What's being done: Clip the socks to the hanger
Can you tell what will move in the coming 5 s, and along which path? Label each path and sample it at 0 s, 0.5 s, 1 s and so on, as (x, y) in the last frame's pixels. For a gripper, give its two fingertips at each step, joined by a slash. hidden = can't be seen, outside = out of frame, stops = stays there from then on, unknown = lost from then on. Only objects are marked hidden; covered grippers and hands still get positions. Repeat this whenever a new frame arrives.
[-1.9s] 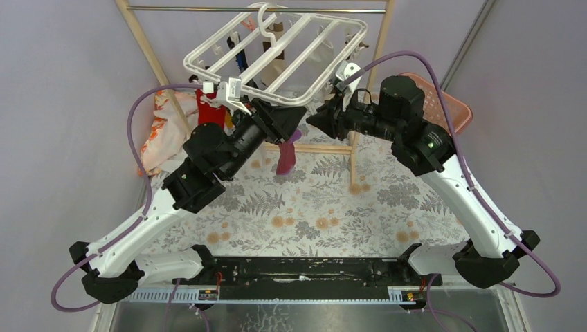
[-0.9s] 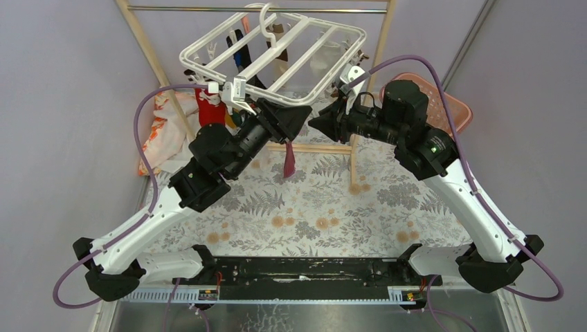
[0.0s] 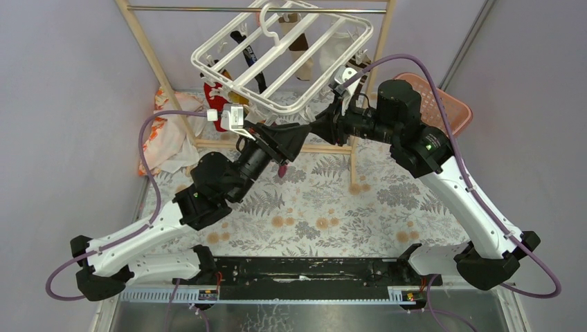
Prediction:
left gripper: (300, 123)/(311, 127) (304, 132)/(316, 136) (297, 117)/(308, 120) (302, 114)/(313, 117) (309, 114)/(318, 117) (314, 111)/(322, 114) (317, 111)/(323, 114) (317, 115)/(327, 119) (316, 118)/(328, 123) (312, 124)/(327, 129) (315, 125)/(333, 130)
right gripper: (316, 116)/(308, 127) (315, 117)/(305, 128) (316, 117)/(307, 128) (318, 117)/(309, 128) (320, 117)/(314, 129) (324, 116)/(317, 128) (325, 117)/(318, 129) (327, 119)/(320, 131) (328, 124)/(321, 137) (329, 127)/(322, 139) (333, 127)/(326, 140)

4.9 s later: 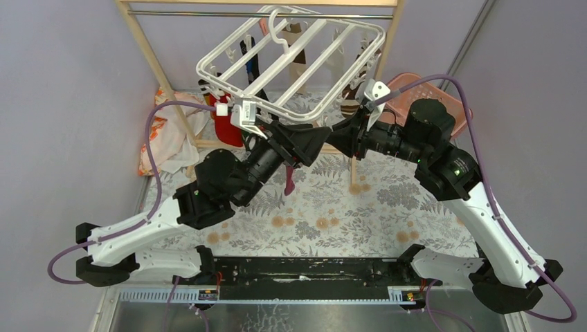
left gripper: (314, 125)/(331, 129) (323, 126)/(341, 131) (324, 123)/(340, 127) (329, 120)/(338, 123) (329, 116)/(335, 120) (324, 116)/(330, 118) (316, 120)/(322, 123) (312, 123)/(318, 126) (309, 128)/(314, 130) (301, 129)/(307, 132) (299, 130)/(305, 133)
right gripper: (332, 127)/(325, 139) (337, 128)/(331, 141) (337, 129)/(331, 141) (337, 129)/(329, 141) (338, 130)/(328, 146) (357, 122)/(340, 140) (405, 95)/(393, 109) (431, 106)/(443, 124) (425, 107)/(441, 124) (403, 110)/(415, 122) (405, 111)/(415, 121)

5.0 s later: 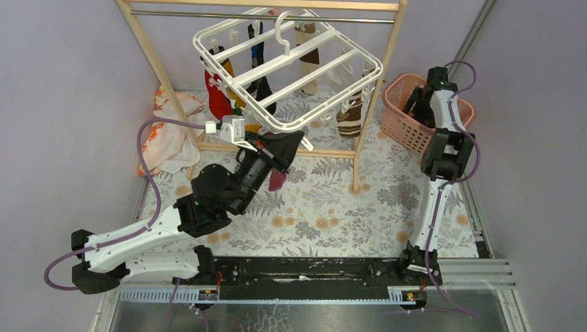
dark green Christmas sock: hidden (415, 127) (408, 137) (407, 136) (407, 132) (409, 121) (406, 96) (383, 135) (393, 134) (382, 136) (365, 167)
pink laundry basket: (426, 116) (422, 121) (415, 130) (415, 131) (415, 131) (414, 131) (414, 132) (416, 130) (424, 125) stops
left gripper: (299, 130)/(305, 133) (296, 132)/(302, 135) (294, 132)/(299, 135) (290, 133)/(296, 135) (287, 133)/(292, 136) (282, 134)/(288, 137) (282, 135)/(288, 137) (290, 136)/(295, 139) (283, 136)/(288, 139) (283, 136)/(289, 139) (288, 135)/(293, 139)
right gripper: (405, 111)/(415, 121) (405, 120)/(415, 128) (403, 134)/(411, 141) (400, 132)/(408, 139) (401, 129)/(407, 136) (408, 125)/(412, 130) (409, 105)/(412, 110) (393, 136)/(395, 142) (401, 133)/(403, 138) (390, 137)/(393, 143) (368, 162)/(373, 168)

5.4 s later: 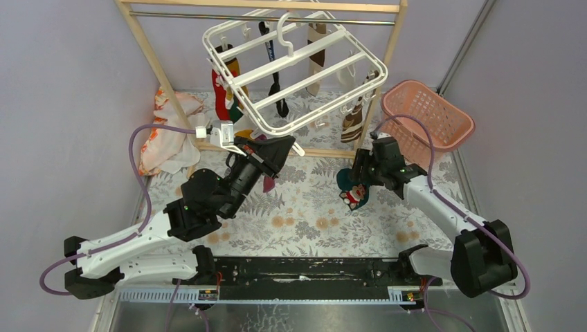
dark green Christmas sock: (352, 189) (352, 189) (352, 189) (346, 190) (341, 194) (338, 196) stops
right gripper: (352, 180)/(359, 186) (345, 196)/(354, 201) (341, 203)/(349, 208) (336, 200)/(343, 208) (330, 198)/(340, 207) (326, 200)/(338, 208) (325, 208)/(334, 215) (327, 209)/(334, 216) (327, 210)/(333, 218) (323, 213)/(330, 221) (320, 218)/(326, 227)

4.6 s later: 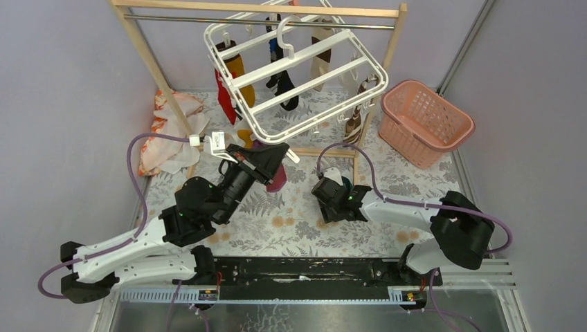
dark green Christmas sock: (337, 199) (336, 199) (335, 199) (336, 199) (325, 195) (320, 184) (313, 178) (329, 185) (337, 198) (330, 203) (328, 205)
right gripper: (322, 215)/(328, 222) (319, 219)/(326, 228) (316, 220)/(322, 228) (320, 220)/(326, 228) (325, 196)/(327, 202) (324, 183)/(326, 189) (317, 174)/(319, 180) (327, 180)/(331, 188) (326, 208)/(333, 216) (301, 207)/(312, 225) (297, 214)/(305, 229)

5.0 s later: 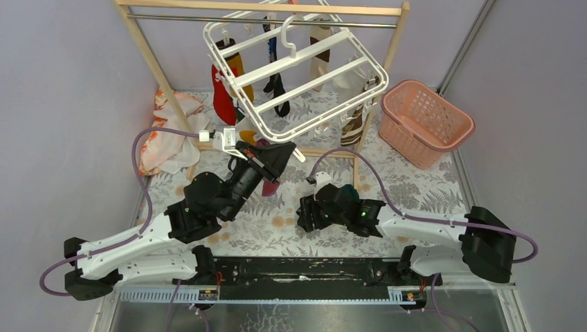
dark green Christmas sock: (328, 205) (325, 207) (323, 207) (323, 208) (322, 208) (322, 208) (322, 209) (321, 209) (322, 195) (317, 178) (306, 177)
left gripper: (291, 141)/(296, 145) (289, 141)/(294, 144) (283, 143)/(288, 146) (279, 144)/(285, 147) (277, 145)/(282, 148) (272, 144)/(277, 148) (268, 144)/(275, 148) (271, 144)/(278, 147) (280, 142)/(286, 145) stops
right gripper: (297, 214)/(305, 229) (300, 213)/(308, 229) (296, 215)/(304, 229) (297, 215)/(304, 227) (300, 213)/(308, 224) (295, 217)/(304, 228) (296, 220)/(304, 230) (302, 216)/(310, 225) (323, 196)/(326, 202) (317, 180)/(319, 185) (305, 178)/(308, 184)

